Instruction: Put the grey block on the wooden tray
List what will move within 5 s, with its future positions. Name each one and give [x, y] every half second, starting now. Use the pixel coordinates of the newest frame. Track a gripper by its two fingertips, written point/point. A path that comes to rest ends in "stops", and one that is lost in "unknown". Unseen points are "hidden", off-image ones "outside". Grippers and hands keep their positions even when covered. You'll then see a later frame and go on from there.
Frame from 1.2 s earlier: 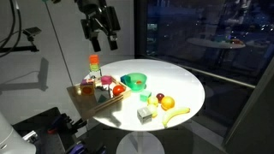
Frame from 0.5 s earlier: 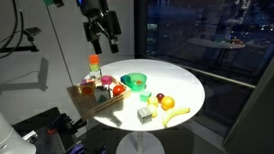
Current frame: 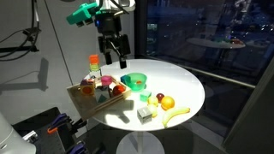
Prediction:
black robot gripper: [109, 64]/[123, 68] [120, 71]/[133, 77] [130, 79]/[141, 87] [135, 89]/[146, 97] [140, 99]/[150, 108] [144, 107]/[153, 117] [144, 110]/[153, 119] [144, 107]/[153, 116] [143, 104]/[153, 113] [141, 107]/[150, 115] [141, 111]/[149, 119]

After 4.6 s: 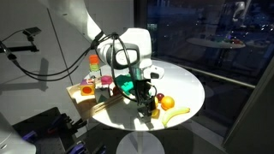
grey block: [144, 115] [144, 115] [145, 117] [145, 118] [139, 110] [130, 96] [120, 83] [111, 77] [106, 79] [103, 84] [101, 85]
black robot gripper: [140, 107]/[149, 116] [141, 112]/[149, 120] [143, 115]/[149, 122] [143, 115]/[149, 123] [137, 108]/[143, 115] [127, 94]/[133, 100] [117, 81]/[123, 87] [108, 75]/[114, 80] [100, 73]/[107, 75] [96, 73]/[104, 73] [96, 77]/[102, 77]

